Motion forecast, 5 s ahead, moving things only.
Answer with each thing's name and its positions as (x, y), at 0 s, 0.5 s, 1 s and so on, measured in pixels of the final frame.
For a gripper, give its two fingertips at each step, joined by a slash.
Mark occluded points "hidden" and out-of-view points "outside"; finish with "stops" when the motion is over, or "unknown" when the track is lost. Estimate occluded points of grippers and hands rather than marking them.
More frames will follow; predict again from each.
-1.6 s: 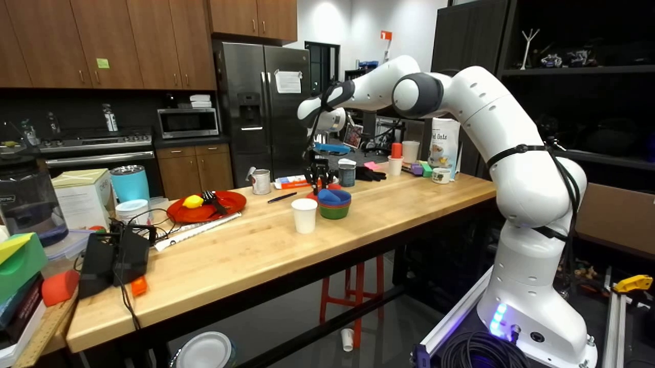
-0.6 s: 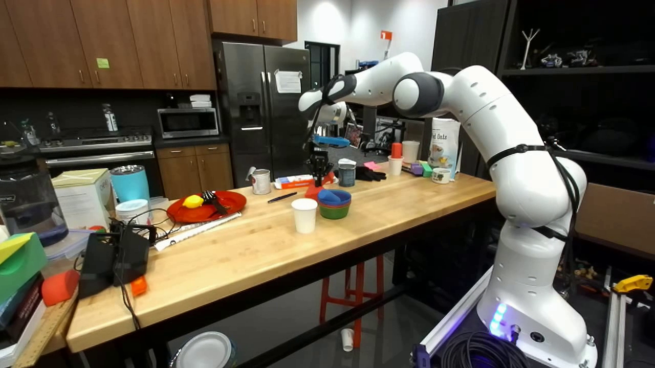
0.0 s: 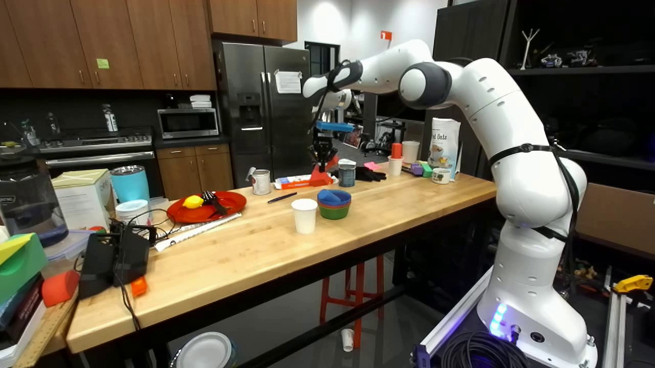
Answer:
red plastic scoop: (322, 173) (324, 172) (325, 171) (327, 171) (332, 183) (332, 192) (332, 188) (331, 189) (324, 191) (319, 194) (318, 198)
gripper: (323, 172)/(322, 172) (325, 164)/(324, 164) (327, 160)/(326, 160) (327, 169)/(326, 169) (331, 183)/(330, 183) (330, 193)/(329, 193) (330, 189)/(330, 189) (331, 186)/(330, 186) (324, 192)/(323, 191) (321, 196)/(317, 194) (327, 205)/(313, 199)

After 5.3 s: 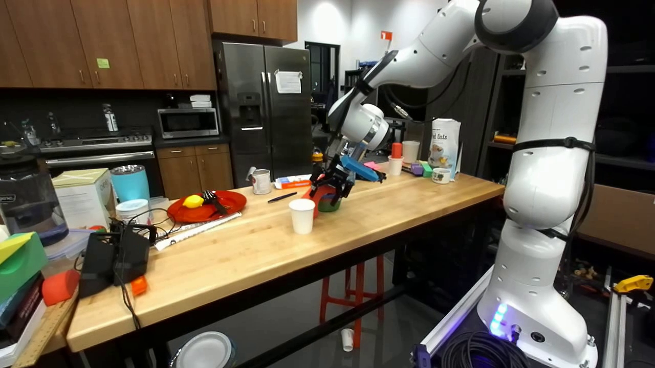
gripper: (331, 206)/(311, 198) (330, 206)/(310, 198) (334, 209)/(312, 201) (335, 204)/(311, 197) (326, 198)/(305, 188) (322, 202)/(301, 191) (323, 202)/(302, 191) (326, 200)/(304, 191) (330, 196)/(307, 188) (334, 196)/(310, 189) (339, 190)/(314, 185)

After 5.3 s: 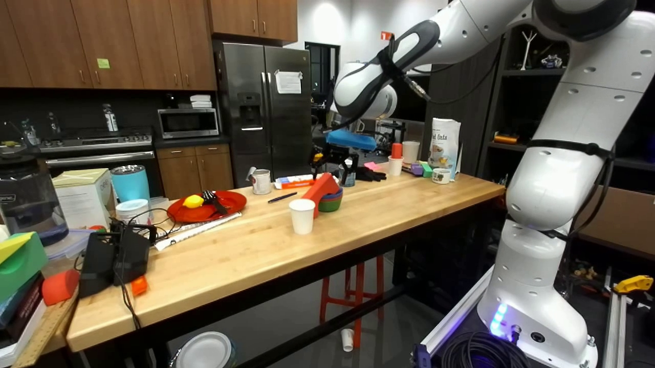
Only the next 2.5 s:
gripper: (341, 184)/(315, 180) (342, 176)/(314, 176) (340, 178)/(310, 182) (336, 189)/(303, 193) (324, 196)/(290, 195) (324, 197)/(290, 196)

